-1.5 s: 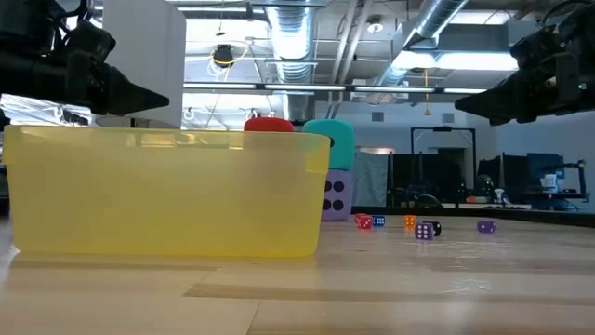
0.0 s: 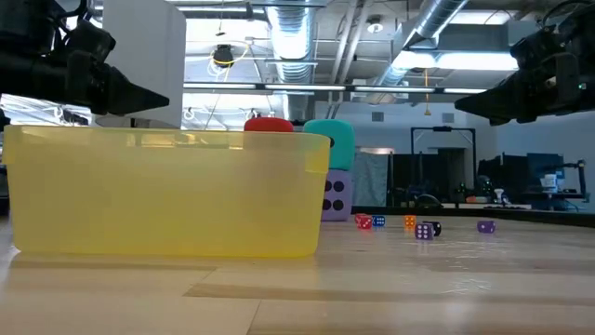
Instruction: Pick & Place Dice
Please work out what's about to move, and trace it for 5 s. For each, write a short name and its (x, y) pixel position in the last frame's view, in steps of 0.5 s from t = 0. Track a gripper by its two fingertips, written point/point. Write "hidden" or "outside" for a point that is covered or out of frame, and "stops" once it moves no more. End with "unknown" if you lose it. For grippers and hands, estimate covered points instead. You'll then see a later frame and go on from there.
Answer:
robot's left gripper: (169, 103)/(169, 103) (170, 101)/(170, 101) (171, 94)/(171, 94) (171, 92)/(171, 92) (171, 94)/(171, 94) (171, 94)/(171, 94) (171, 94)/(171, 94) (171, 94)/(171, 94) (171, 94)/(171, 94) (171, 91)/(171, 91) (171, 85)/(171, 85)

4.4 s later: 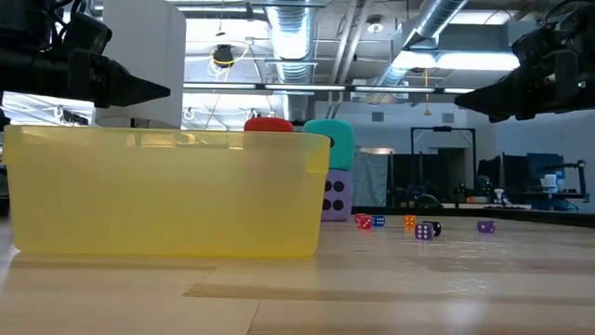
robot's left gripper: (171, 93)/(171, 93) (171, 85)/(171, 85) (172, 77)/(172, 77) (200, 96)/(200, 96) (253, 76)/(253, 76) (272, 80)/(272, 80) (268, 81)/(274, 79) (265, 80)/(278, 77) stops

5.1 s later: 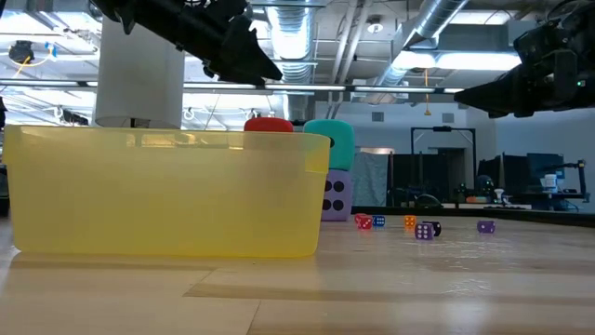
robot's left gripper: (264, 81)/(280, 76) (263, 83)/(279, 79) (264, 86)/(281, 77) (268, 85)/(283, 76) (267, 123)/(278, 122) (271, 125)/(281, 125) (268, 108)/(279, 105) (269, 120)/(277, 115) (267, 125)/(275, 120) (269, 128)/(276, 123) (268, 121)/(275, 115)

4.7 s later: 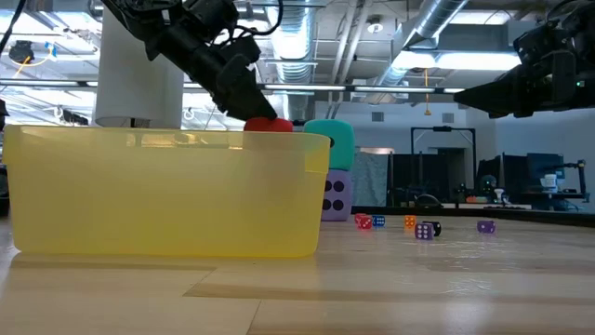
large red foam die: (268, 142) (269, 143) (271, 143) (269, 143) (267, 142) (267, 142) (269, 143) (271, 143) (273, 142) (273, 137) (269, 114)
robot's left gripper: (268, 123)/(275, 117) (268, 122)/(276, 116) (269, 131)/(276, 126) (265, 137)/(272, 131) (262, 140)/(270, 133) (264, 138)/(272, 133) (266, 137)/(273, 131) (267, 135)/(276, 128) (269, 133)/(278, 125) (271, 131)/(280, 123) (268, 96)/(273, 84)

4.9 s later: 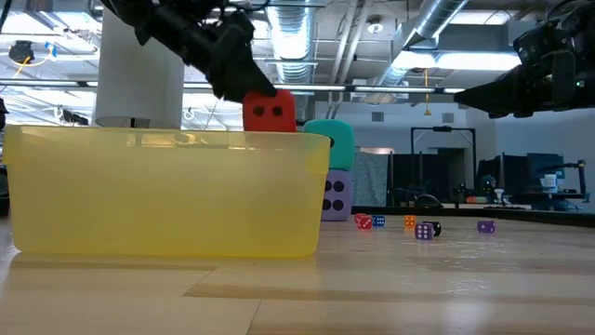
large red foam die: (270, 116) (263, 98) (232, 121) (206, 155) (200, 167) (201, 167) (211, 158) (221, 156) (225, 176) (229, 190) (229, 190)
robot's left gripper: (268, 103)/(274, 92) (269, 81)/(271, 63) (241, 91)/(242, 68) (217, 142)/(215, 126) (216, 143)/(214, 134) (217, 142)/(214, 135) (221, 138)/(219, 129) (228, 128)/(229, 115) stops
robot's right gripper: (454, 98)/(454, 98) (454, 97)/(454, 97) (454, 97)/(454, 97) (455, 85)/(455, 85) (433, 82)/(433, 82) (362, 67)/(362, 67) (312, 76)/(312, 76) (308, 74)/(308, 74) (306, 67)/(306, 67) (271, 87)/(271, 87) (282, 67)/(282, 67)

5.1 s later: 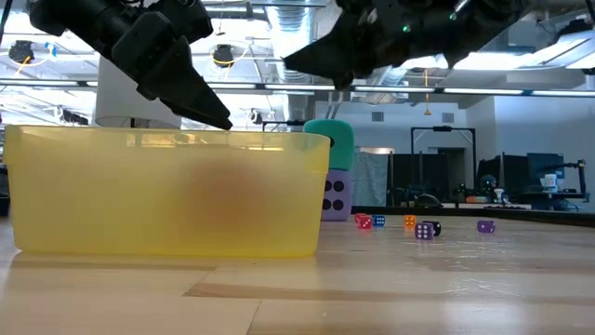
large red foam die: (229, 190) (229, 190) (229, 190) (229, 190) (229, 190) (249, 190) (277, 191) (273, 191) (270, 191) (259, 191) (258, 191)
translucent yellow plastic bin: (167, 192) (167, 192) (167, 192) (167, 192) (167, 192) (209, 193) (259, 194) stops
robot's left gripper: (232, 125)/(228, 116) (236, 120)/(236, 106) (233, 67)/(233, 35) (230, 63)/(228, 29) stops
robot's right gripper: (287, 62)/(287, 62) (304, 61)/(304, 61) (287, 102)/(287, 102) (286, 135)/(286, 135) (290, 163)/(290, 163) (315, 174)/(315, 174) (339, 182)/(339, 182) (290, 162)/(290, 162) (293, 169)/(293, 169) (282, 164)/(282, 164) (279, 162)/(279, 162)

